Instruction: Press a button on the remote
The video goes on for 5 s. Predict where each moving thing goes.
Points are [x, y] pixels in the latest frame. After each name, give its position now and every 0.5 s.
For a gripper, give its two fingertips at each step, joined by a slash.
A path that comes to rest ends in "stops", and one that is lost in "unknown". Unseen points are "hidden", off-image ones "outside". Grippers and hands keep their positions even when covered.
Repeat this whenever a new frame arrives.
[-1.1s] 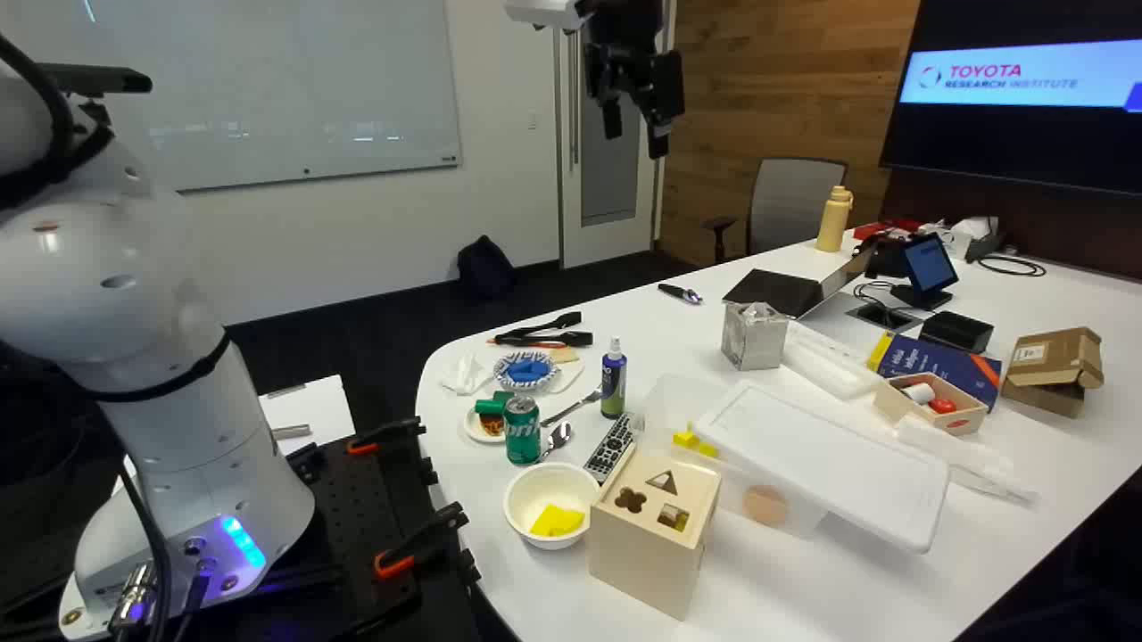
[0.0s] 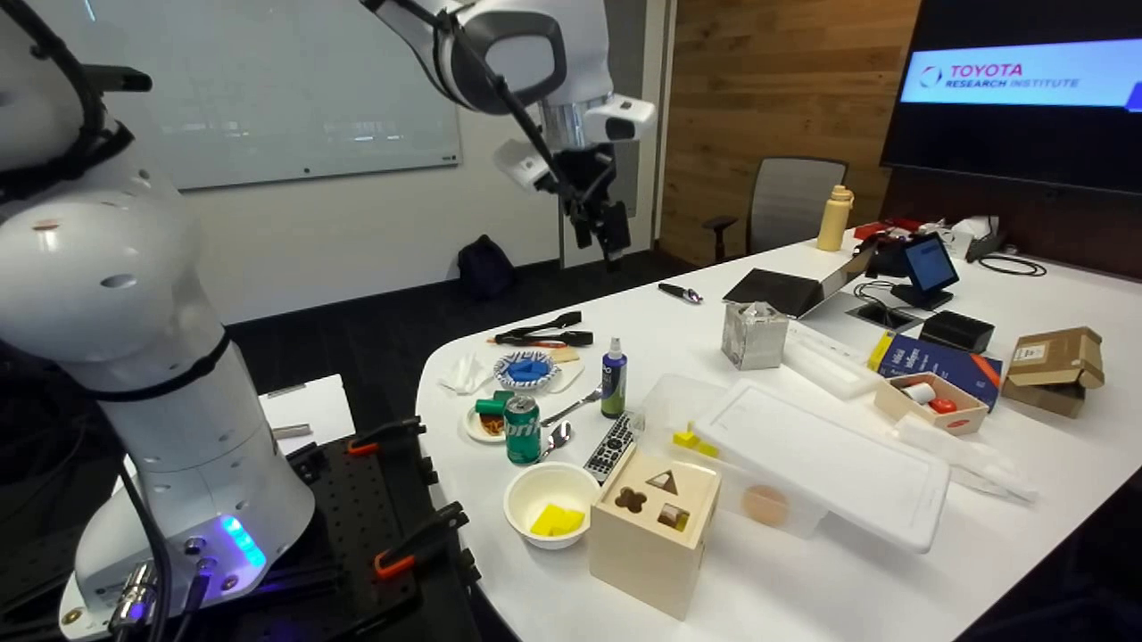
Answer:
black robot gripper: [585, 248]/[616, 269] [578, 324]/[590, 333] [580, 369]/[585, 373] [593, 391]/[599, 394] [606, 417]/[612, 420] [605, 427]/[611, 431] [610, 440]/[616, 444] [610, 444]/[616, 448] [608, 438]/[614, 442] [602, 417]/[607, 421] [598, 390]/[603, 393]

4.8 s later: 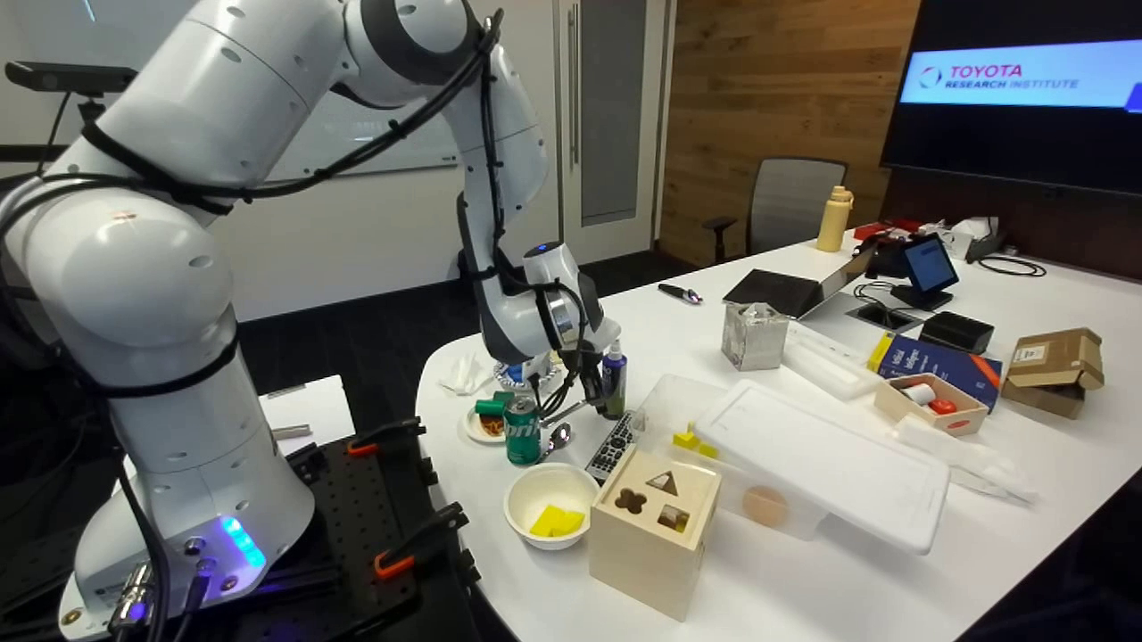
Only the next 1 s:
black robot gripper: [598, 405]/[603, 408] [599, 367]/[604, 370] [599, 330]/[605, 331]

